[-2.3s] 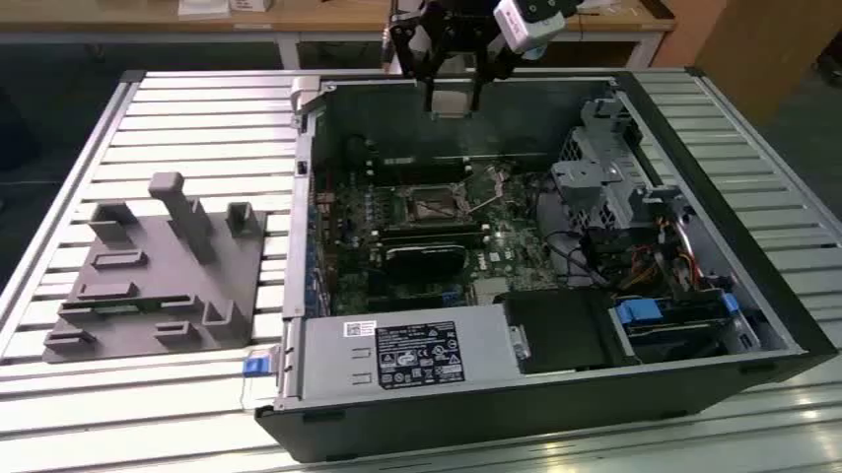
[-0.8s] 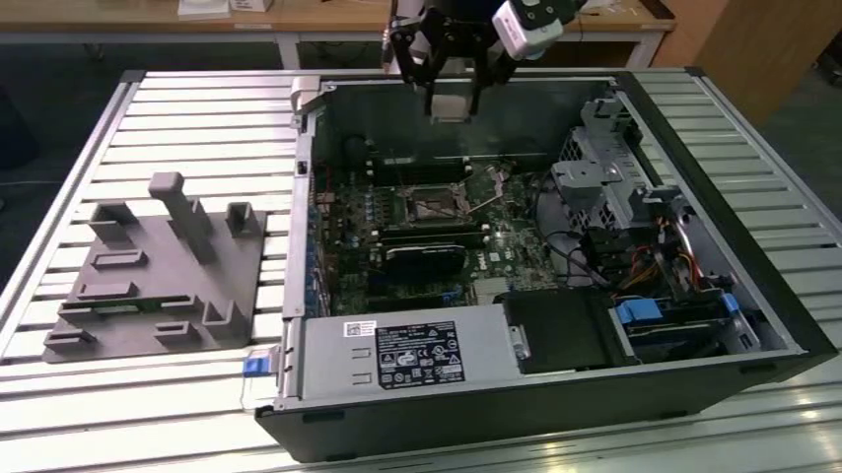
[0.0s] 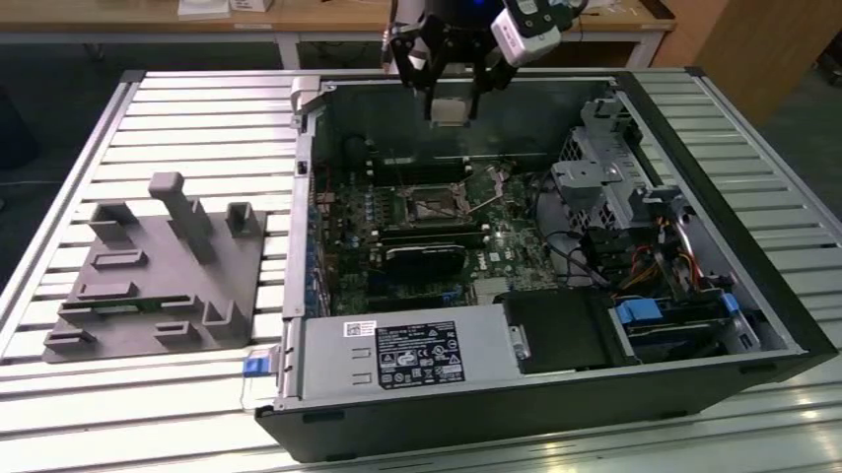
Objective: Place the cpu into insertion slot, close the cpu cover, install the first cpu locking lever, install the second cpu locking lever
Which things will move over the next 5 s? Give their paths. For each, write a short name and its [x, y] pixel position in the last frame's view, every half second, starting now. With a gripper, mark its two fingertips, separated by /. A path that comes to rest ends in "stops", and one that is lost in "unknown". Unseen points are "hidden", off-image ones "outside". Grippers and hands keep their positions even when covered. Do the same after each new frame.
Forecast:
silver CPU chip: [449, 112] [449, 114] [449, 116] [449, 118] [449, 120] [448, 122] [447, 124] [447, 126] stops
gripper: [466, 125]/[429, 125] [466, 126]/[429, 127] [466, 128]/[429, 129] [465, 130]/[429, 131] [465, 132]/[429, 132] [465, 134]/[429, 134] [464, 136]/[428, 136] [464, 138]/[428, 139] stops

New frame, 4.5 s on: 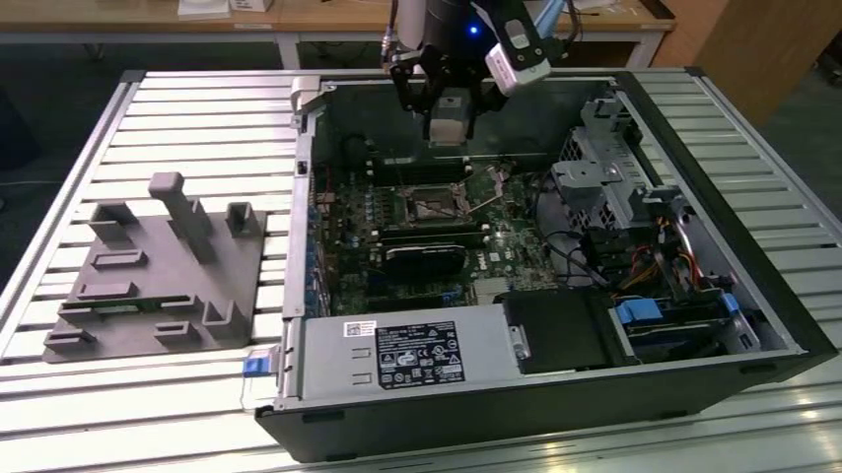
silver CPU chip: [447, 130] [447, 133] [447, 135] [446, 137] [446, 140] [446, 145] [445, 149] [445, 154] [444, 158] [442, 162] [441, 167]
gripper: [463, 143]/[428, 144] [463, 145]/[428, 145] [463, 146]/[428, 147] [462, 148]/[428, 148] [462, 151]/[427, 151] [462, 154]/[427, 154] [461, 158]/[427, 159] [460, 163]/[426, 164] [459, 167]/[426, 168] [458, 171]/[425, 173] [455, 175]/[423, 177]

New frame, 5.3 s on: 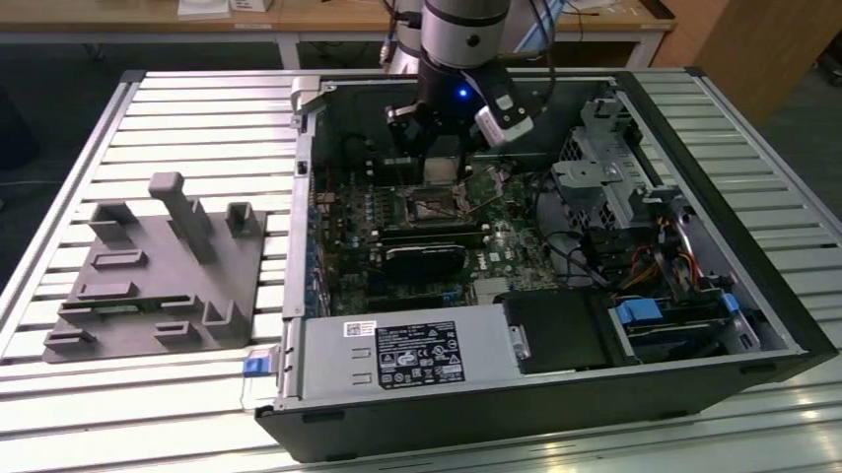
gripper: [454, 178]/[422, 180] [454, 182]/[422, 185] [453, 187]/[421, 189] [453, 187]/[421, 190] [453, 188]/[422, 190] [454, 189]/[422, 189] [455, 190]/[423, 188] stops

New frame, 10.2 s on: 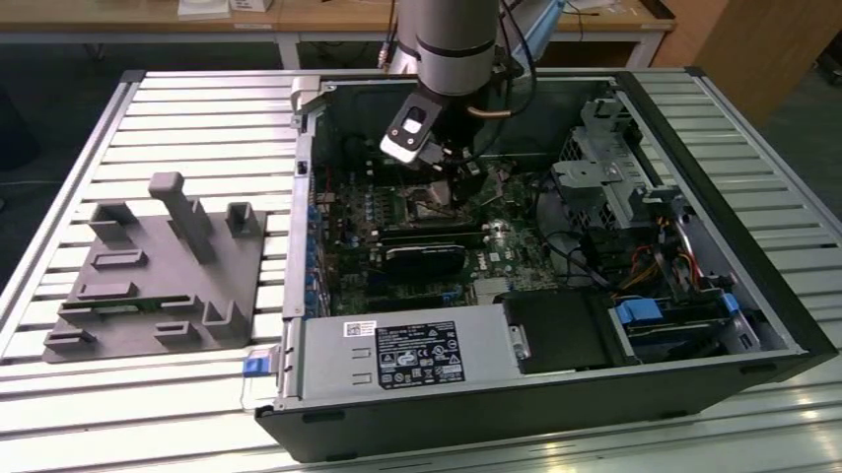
gripper: [456, 212]/[443, 189] [455, 214]/[444, 191] [453, 215]/[445, 191] [451, 212]/[442, 189] [446, 213]/[439, 189] [444, 214]/[438, 191] [440, 217]/[435, 194] stops

